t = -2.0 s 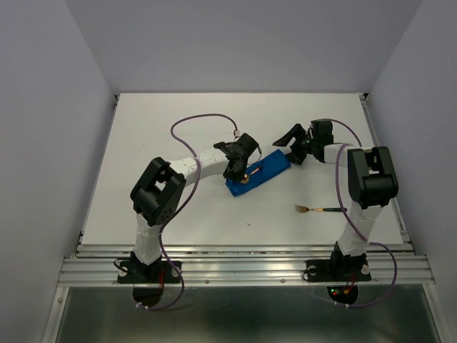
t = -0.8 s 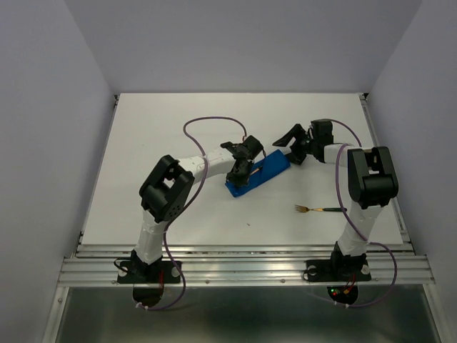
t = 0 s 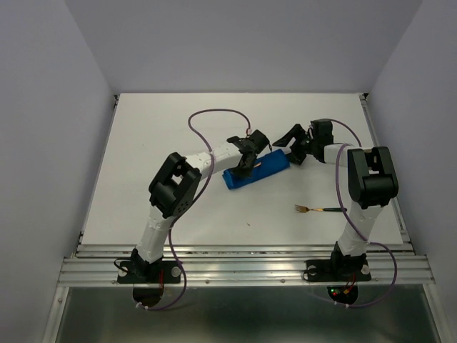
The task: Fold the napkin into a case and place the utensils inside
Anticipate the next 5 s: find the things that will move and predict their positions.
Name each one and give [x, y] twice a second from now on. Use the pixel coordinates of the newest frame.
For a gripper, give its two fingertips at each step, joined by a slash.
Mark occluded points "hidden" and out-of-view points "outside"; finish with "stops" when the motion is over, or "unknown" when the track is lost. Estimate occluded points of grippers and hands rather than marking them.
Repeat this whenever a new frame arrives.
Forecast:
robot's left gripper: [241, 177]/[241, 177] [238, 173]/[238, 173] [240, 164]/[240, 164] [239, 174]/[239, 174] [242, 170]/[242, 170] [238, 173]/[238, 173] [238, 171]/[238, 171] [240, 177]/[240, 177] [239, 178]/[239, 178] [239, 174]/[239, 174] [238, 169]/[238, 169]

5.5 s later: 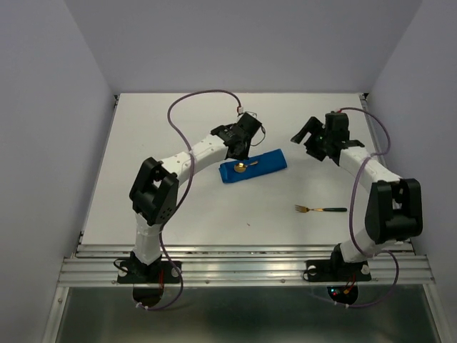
gold fork with dark handle: [321, 209] [321, 209] [321, 209] [319, 206] [290, 198] [257, 202] [251, 202] [251, 202] [251, 202] [250, 200] [247, 196]
robot's left gripper: [239, 156]/[239, 156] [239, 151]/[240, 152] [238, 152]/[239, 153] [235, 155]/[237, 155] [230, 153]/[231, 153] [226, 150]/[231, 151] [241, 166]/[243, 167] [254, 191]/[262, 193] [249, 195]/[257, 196] [250, 195]/[255, 197] [251, 199]/[254, 200]
robot's right gripper: [292, 140]/[306, 151] [314, 193]/[327, 209] [318, 207]/[326, 218] [319, 203]/[322, 207] [287, 199]/[287, 199] [248, 190]/[261, 200] [306, 160]/[318, 173] [302, 167]/[315, 178] stops

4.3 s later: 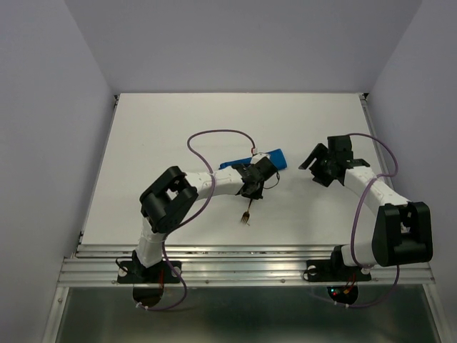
gold fork with dark handle: [251, 202] [248, 198] [246, 193] [243, 185] [237, 174] [233, 170] [235, 169] [236, 169] hidden hidden hidden
robot's left gripper: [253, 195]/[254, 196] [250, 198]/[255, 200] [251, 194]/[253, 195] [245, 183]/[246, 184] [239, 171]/[240, 173] [233, 169]/[234, 170] [231, 174]/[232, 176] [234, 171]/[234, 173] [238, 167]/[239, 168] [241, 160]/[242, 161] [241, 164]/[241, 165]
robot's right gripper: [301, 167]/[314, 178] [300, 167]/[313, 178] [300, 167]/[312, 178] [292, 161]/[304, 171] [287, 150]/[298, 160] [287, 149]/[299, 159] [284, 148]/[295, 158] [281, 145]/[291, 155] [278, 141]/[288, 152] stops

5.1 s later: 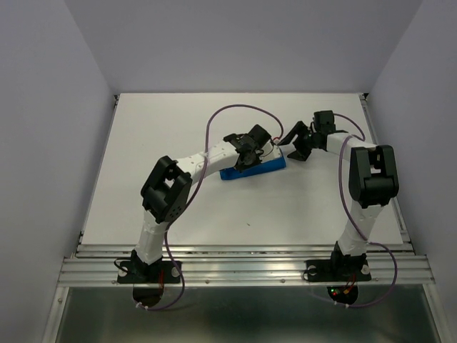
robot's left gripper: [240, 163]/[240, 165] [233, 168]/[234, 169] [232, 171]/[233, 172] [235, 171]/[235, 172] [240, 170]/[240, 172] [243, 169]/[243, 171] [249, 170]/[249, 172] stops

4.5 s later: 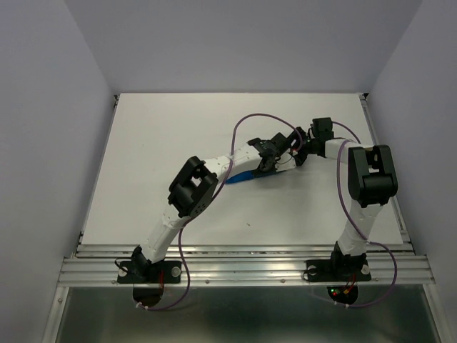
robot's left gripper: [253, 170]/[253, 171] [252, 170]/[252, 173] [251, 166]/[253, 177] [249, 160]/[252, 171] [236, 153]/[241, 164] [210, 145]/[231, 155] [222, 164]/[229, 165] [224, 172]/[231, 172] [224, 175]/[232, 175] [225, 176]/[233, 176] [228, 179]/[236, 179]

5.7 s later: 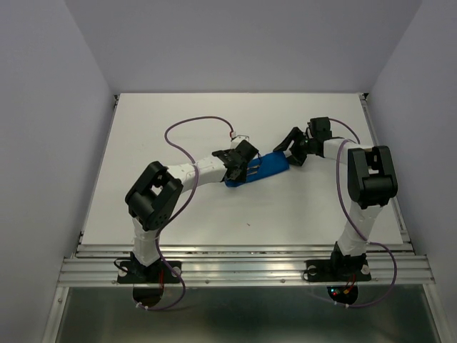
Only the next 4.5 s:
robot's left gripper: [232, 177]/[240, 178] [231, 173]/[240, 174] [232, 174]/[240, 175] [229, 177]/[237, 178] [233, 177]/[241, 178] [237, 173]/[245, 174] [236, 175]/[247, 177] [232, 170]/[245, 171] stops
robot's right gripper: [273, 151]/[282, 160] [273, 151]/[282, 161] [273, 151]/[282, 161] [272, 151]/[281, 161] [271, 151]/[280, 161] [271, 151]/[280, 161] [271, 151]/[280, 161] [278, 148]/[289, 158] [282, 146]/[293, 155] [282, 148]/[294, 157]

